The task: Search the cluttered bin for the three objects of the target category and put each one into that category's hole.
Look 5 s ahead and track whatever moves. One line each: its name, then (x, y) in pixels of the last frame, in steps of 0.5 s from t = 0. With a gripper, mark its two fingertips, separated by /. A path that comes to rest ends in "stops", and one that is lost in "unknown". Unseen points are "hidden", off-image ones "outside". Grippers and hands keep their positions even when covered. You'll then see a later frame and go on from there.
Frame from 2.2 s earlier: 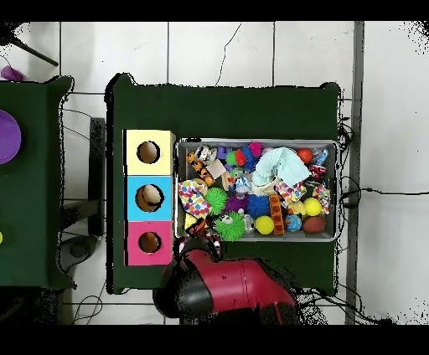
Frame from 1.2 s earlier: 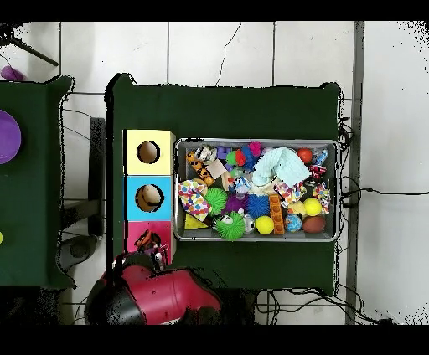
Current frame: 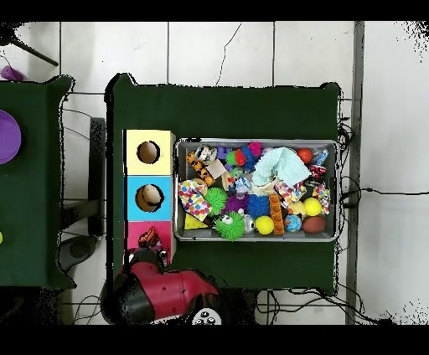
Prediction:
gripper: (153, 239)/(153, 239) (153, 240)/(156, 239) (147, 241)/(159, 239) (147, 241)/(159, 239) (156, 245)/(156, 245) (159, 242)/(159, 242) (194, 236)/(194, 236) (226, 235)/(226, 235) (229, 227)/(229, 227) (237, 220)/(237, 220) (238, 216)/(238, 216)

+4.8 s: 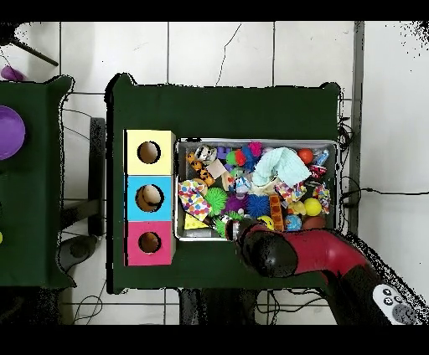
gripper: (240, 219)/(240, 219) (236, 207)/(236, 207) (235, 183)/(235, 183) (246, 165)/(246, 165) (279, 166)/(279, 166) (306, 184)/(306, 184) (299, 193)/(299, 193) (281, 198)/(281, 198) (280, 197)/(280, 197) (281, 193)/(281, 193) (283, 176)/(283, 176)

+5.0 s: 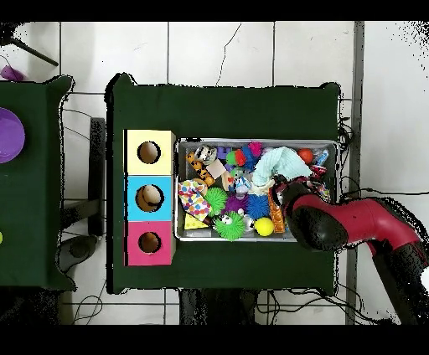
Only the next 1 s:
gripper: (281, 174)/(281, 174) (270, 170)/(270, 170) (285, 181)/(285, 181)

